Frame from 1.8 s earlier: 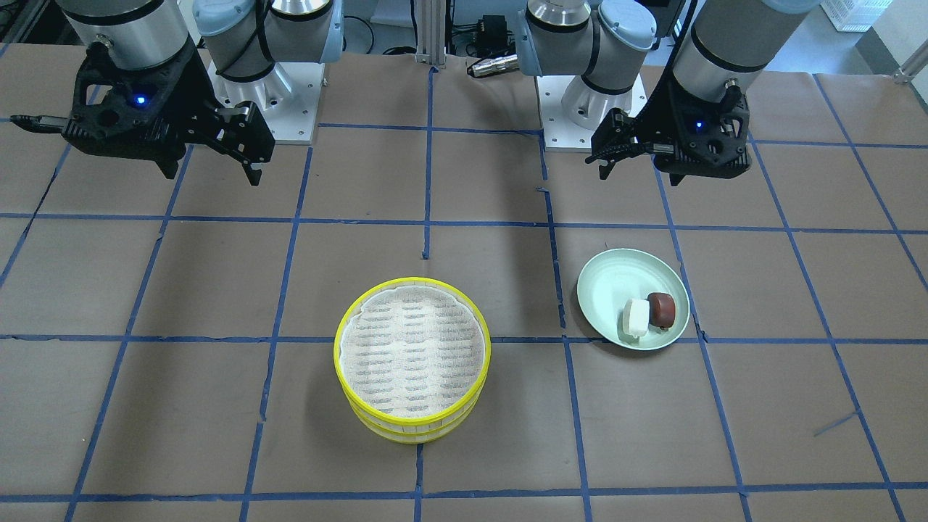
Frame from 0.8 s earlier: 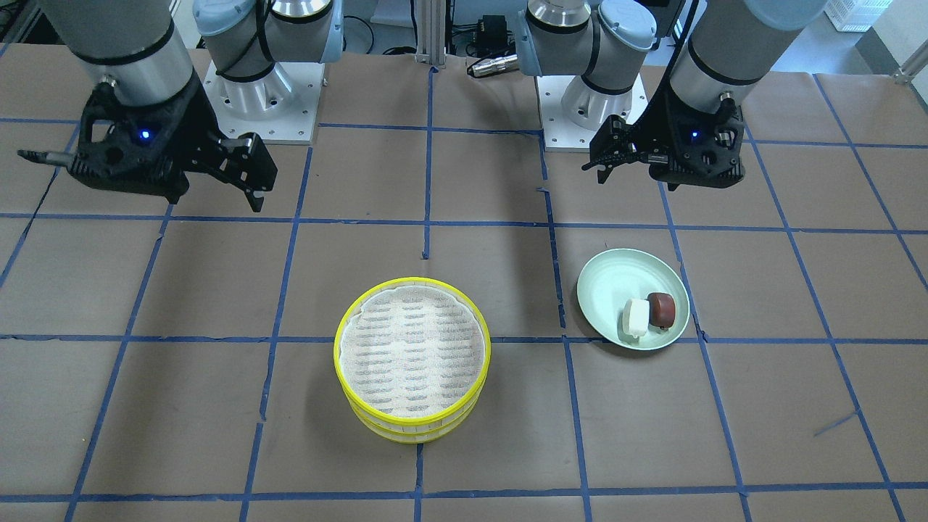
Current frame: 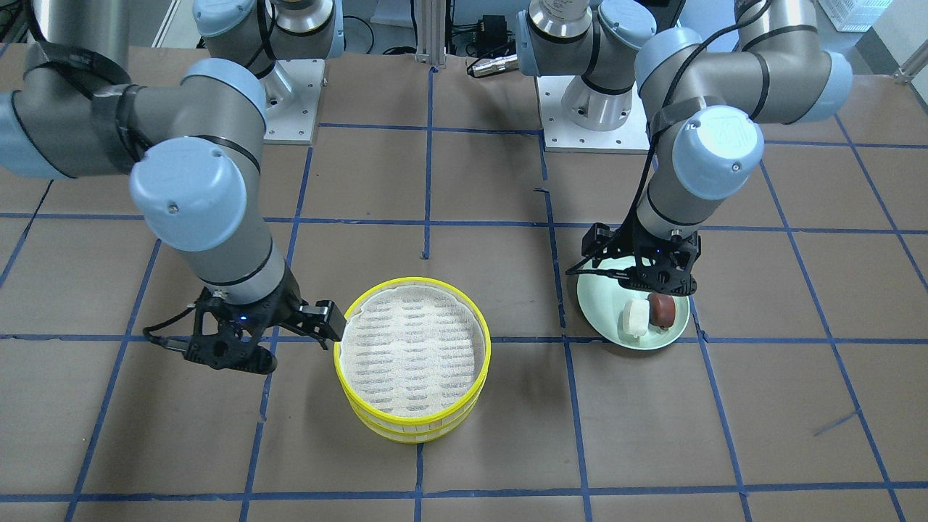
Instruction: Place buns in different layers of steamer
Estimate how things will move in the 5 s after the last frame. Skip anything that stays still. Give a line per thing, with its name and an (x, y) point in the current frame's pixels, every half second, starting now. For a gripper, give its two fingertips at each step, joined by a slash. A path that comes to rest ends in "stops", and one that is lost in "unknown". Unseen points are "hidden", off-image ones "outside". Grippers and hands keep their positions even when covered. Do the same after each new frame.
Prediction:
yellow-rimmed steamer layer: (412, 355) (412, 355) (409, 353) (387, 347) (322, 341) (294, 339) (294, 339) (293, 339) (293, 341) stops
white bun: (635, 319) hidden hidden hidden (631, 320) hidden hidden hidden hidden (472, 381) (451, 391)
robot's left gripper: (654, 286)/(599, 278) (653, 327)/(600, 317) (664, 328)/(612, 317) (650, 322)/(616, 315) (636, 322)/(630, 321) (592, 321)/(587, 321) (488, 344)/(484, 345) (463, 354)/(435, 360) (497, 353)/(439, 356) (496, 354)/(439, 359) (528, 358)/(470, 357)
robot's right gripper: (340, 347)/(279, 337) (361, 346)/(318, 341) (340, 342)/(334, 342) (308, 314)/(302, 314) (231, 318)/(225, 317) (215, 322)/(209, 321) stops

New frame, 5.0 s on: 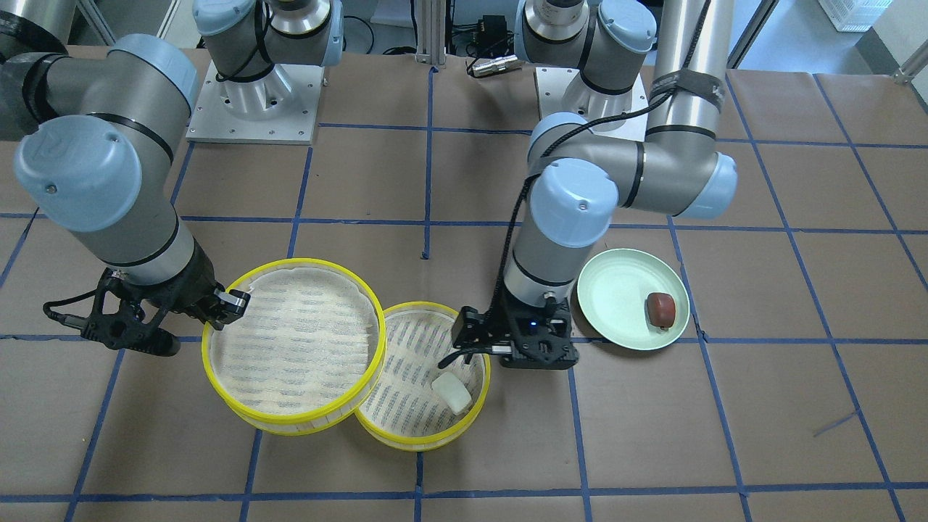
yellow-rimmed steamer layer: (294, 347) (326, 355) (358, 360) (390, 363) (418, 365) stops
brown bun: (661, 309) (661, 309) (661, 309) (661, 309) (661, 310) (663, 320) (646, 328) (558, 328) (498, 328) (462, 330) (429, 335)
robot's left gripper: (521, 358)/(463, 357) (607, 323)/(556, 319) (657, 292)/(609, 288) (676, 290)/(627, 287) (673, 300)/(635, 298) (665, 306)/(658, 306) (660, 316)/(655, 316) (568, 314)/(564, 314) (489, 317)/(486, 318) (476, 314)/(459, 318) (487, 304)/(435, 313)
robot's right gripper: (220, 322)/(214, 321) (260, 326)/(254, 324) (338, 336)/(333, 334) (351, 339)/(346, 337) (352, 335)/(347, 332) (352, 329)/(347, 327) (357, 330)/(348, 326) (313, 309)/(253, 293) (243, 233)/(171, 216) (235, 211)/(161, 193) (235, 210)/(161, 193)

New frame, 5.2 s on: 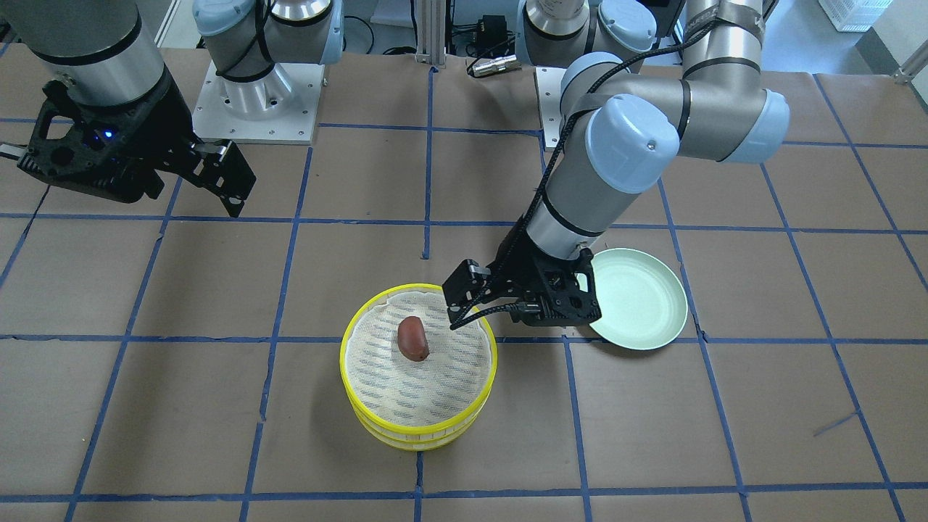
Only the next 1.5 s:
robot's left gripper: (509, 315)/(453, 316) (627, 308)/(568, 302) (681, 228)/(617, 223) (682, 206)/(618, 201)

